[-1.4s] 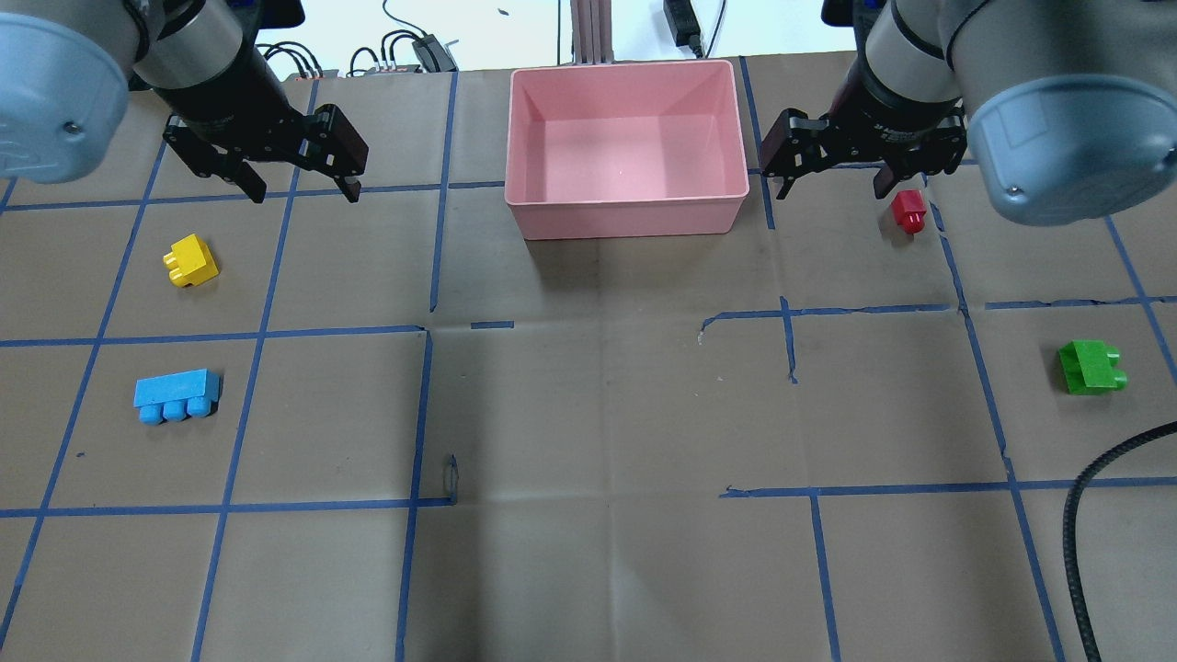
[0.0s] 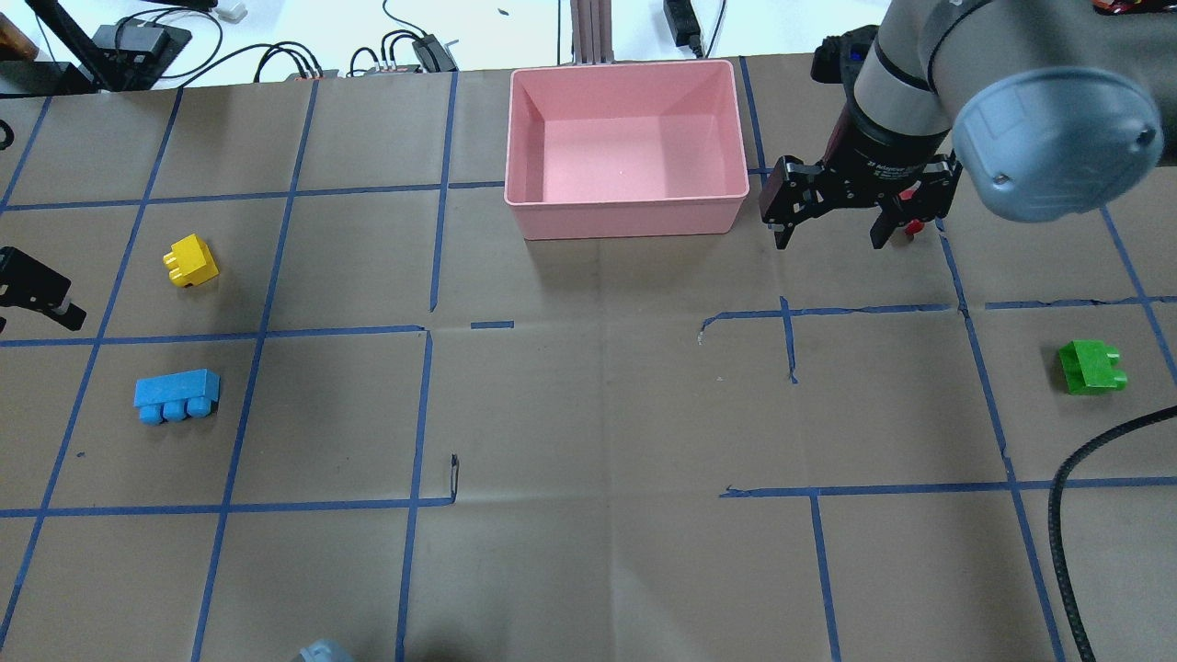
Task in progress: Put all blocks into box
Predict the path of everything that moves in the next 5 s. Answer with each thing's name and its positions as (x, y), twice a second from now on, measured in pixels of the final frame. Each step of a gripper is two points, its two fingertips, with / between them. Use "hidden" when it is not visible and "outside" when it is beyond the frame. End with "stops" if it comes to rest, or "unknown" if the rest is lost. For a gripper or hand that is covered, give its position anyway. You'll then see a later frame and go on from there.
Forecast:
green block: (1092, 368) (1092, 368) (1092, 368) (1092, 368) (1092, 368) (1092, 368) (1092, 368) (1092, 368) (1094, 368) (1099, 368) (1115, 350)
robot's left gripper: (14, 330)/(87, 323) (20, 340)/(77, 357) (57, 333)/(68, 390) (95, 338)/(97, 403) (132, 359)/(137, 423) (158, 369)/(160, 432) (181, 372)/(180, 432) (190, 370)/(187, 430) (196, 373)/(193, 431) (197, 373)/(195, 426) (197, 378)/(195, 417)
robot's right gripper: (785, 239)/(872, 239) (914, 203)/(998, 194) (1107, 241)/outside (1108, 300)/outside (1086, 335)/(1157, 328) (1075, 346)/(1143, 340) (1069, 358)/(1136, 353) (1064, 372)/(1131, 368) (1071, 385)/(1126, 381) (1083, 387)/(1123, 384) (1118, 365)/(1127, 364)

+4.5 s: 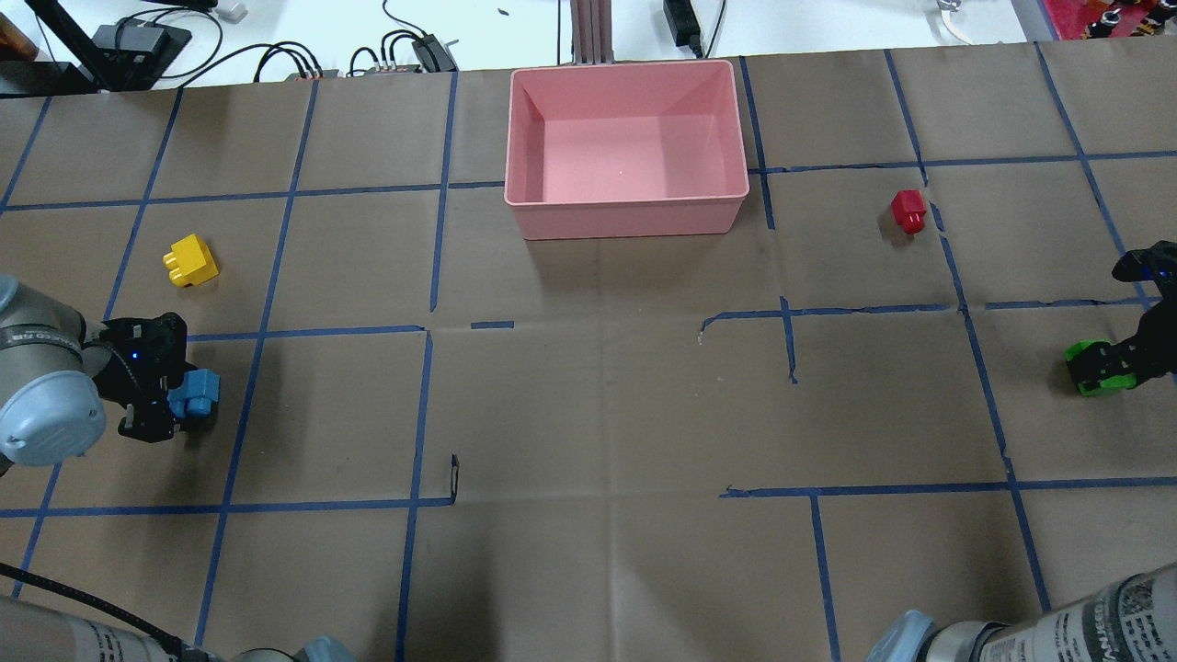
long blue block: (177, 395) (177, 392) (161, 369) (144, 346) (122, 309) (103, 263) (139, 215) (231, 160) (324, 104) (454, 111) (557, 128)
green block: (1100, 368) (1116, 348) (1070, 252) (1022, 152) (861, 86) (682, 90) (633, 126) (626, 149) (618, 172) stops
robot's left gripper: (197, 374)/(195, 425) (197, 378)/(195, 417) (188, 369)/(187, 408) (168, 340)/(169, 380) (134, 297)/(138, 338) (118, 250)/(133, 287) (125, 211)/(153, 236) (188, 168)/(227, 180) (316, 98)/(361, 98) (461, 81)/(505, 76) (549, 124)/(589, 119)
robot's right gripper: (1084, 385)/(1124, 382) (1120, 364)/(1128, 363) (1139, 339)/(1143, 338) (1119, 190)/(1123, 188) (852, 89)/(856, 87) (680, 77)/(684, 75) (651, 94)/(673, 75) (672, 104)/(717, 70) (790, 118)/(842, 90) (847, 143)/(915, 132) (859, 181)/(925, 179)

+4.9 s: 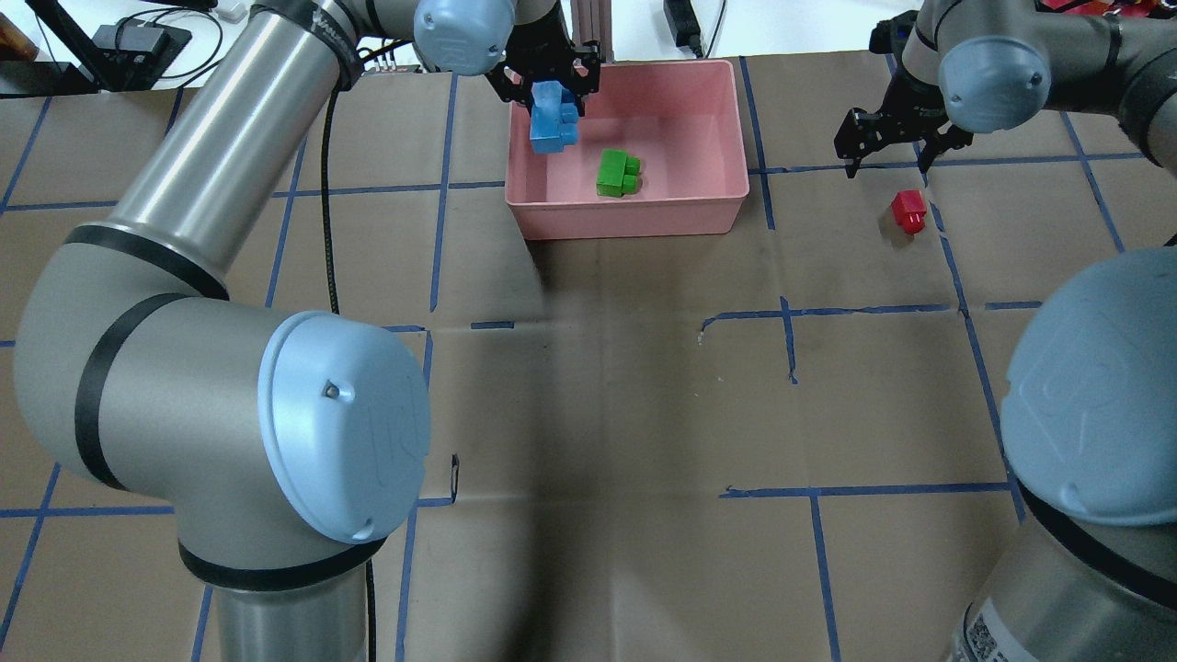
long blue block: (554, 118) (567, 160) (571, 180) stops
small red block: (909, 211) (909, 211) (909, 211) (909, 211) (909, 211) (916, 201) (872, 164) (747, 109) (653, 77) (659, 94) (667, 139)
robot's left gripper: (536, 113)/(577, 108) (558, 135)/(602, 132) (524, 100)/(588, 97) (386, 57)/(454, 43) (216, 95)/(285, 74) (102, 146)/(169, 118) (92, 213)/(150, 174) (125, 254)/(176, 213) (152, 268)/(199, 228) (169, 284)/(216, 246) (173, 284)/(213, 253)
robot's right gripper: (854, 173)/(920, 169) (876, 189)/(939, 188) (874, 195)/(935, 192) (870, 213)/(931, 209) (882, 218)/(919, 215) (899, 215)/(922, 213) (896, 157)/(920, 155) (727, 82)/(749, 81) (638, 75)/(658, 72) (625, 83)/(670, 77) (623, 90)/(677, 84)

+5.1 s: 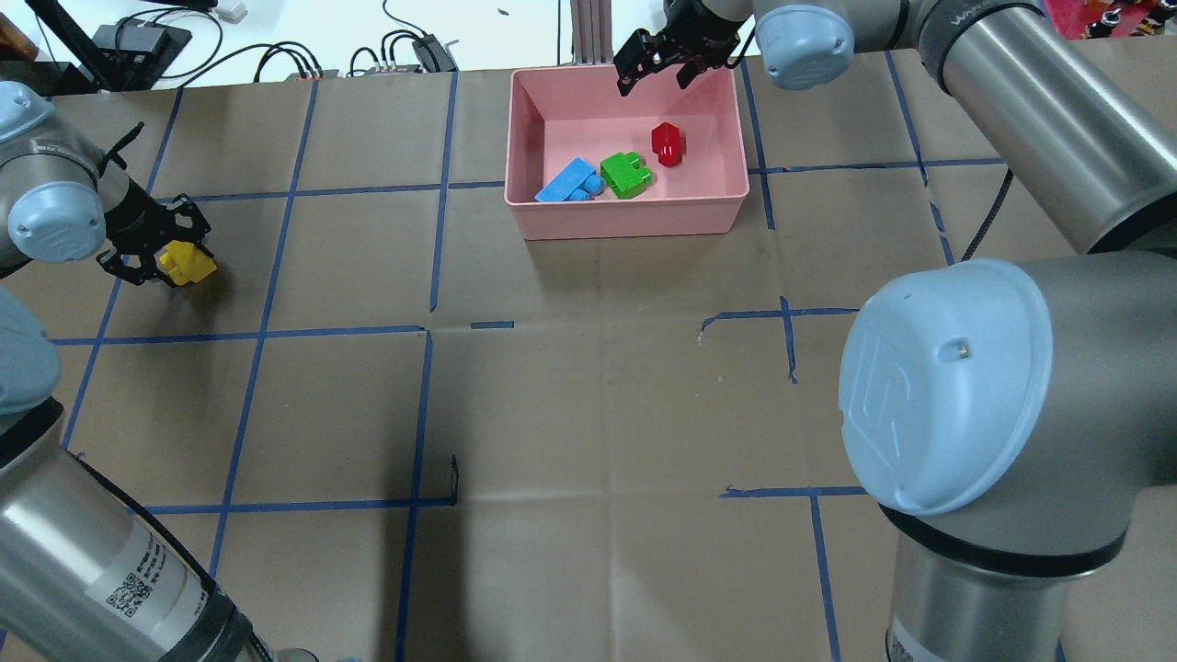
yellow block: (186, 261) (177, 252) (172, 197) (236, 118) (393, 92) (518, 108) (574, 118) (588, 114) stops
small red block: (668, 143) (694, 135) stops
robot's left gripper: (174, 283)/(211, 253) (169, 272)/(202, 246) (151, 218)/(189, 194) (209, 130)/(255, 113) (374, 107)/(419, 94) (512, 123)/(555, 110) (546, 121)/(592, 107) (535, 103)/(597, 86) (474, 105)/(542, 91) (349, 147)/(426, 142) (290, 209)/(377, 207)
robot's right gripper: (623, 90)/(677, 84) (632, 81)/(688, 75) (724, 92)/(789, 84) (789, 144)/(868, 130) (811, 233)/(901, 218) (838, 283)/(939, 275) (837, 280)/(938, 272) (834, 271)/(933, 262) stops

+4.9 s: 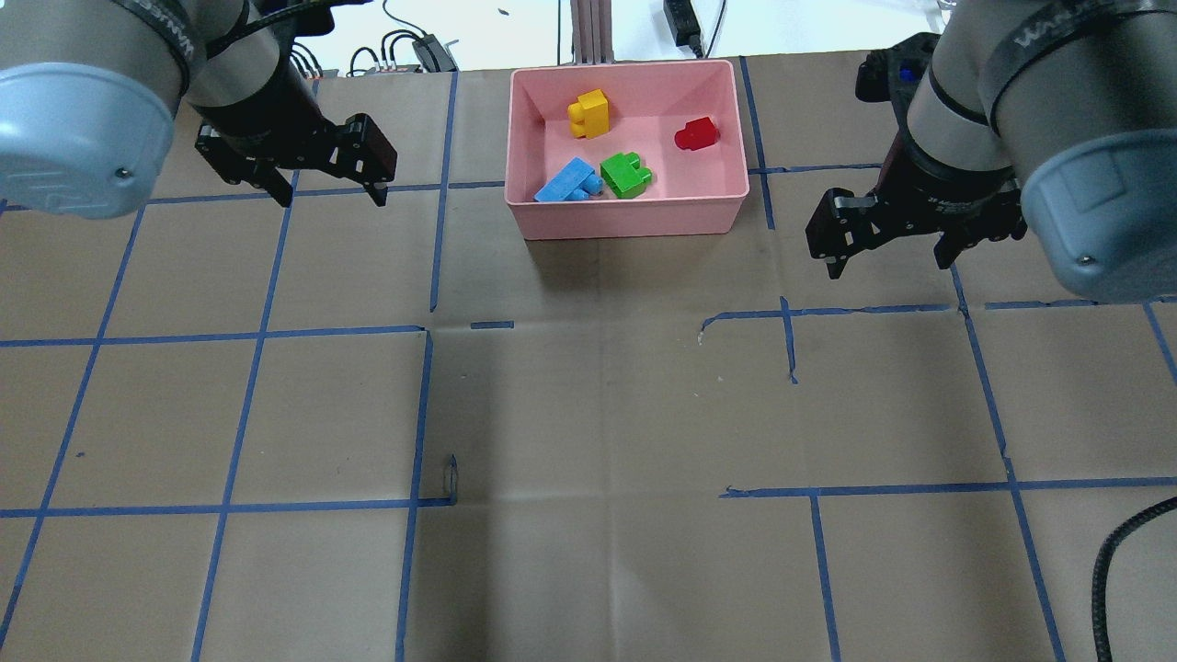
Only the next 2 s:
robot's left gripper: (299, 199)/(384, 197) (282, 218)/(370, 222) (281, 228)/(369, 233) stops

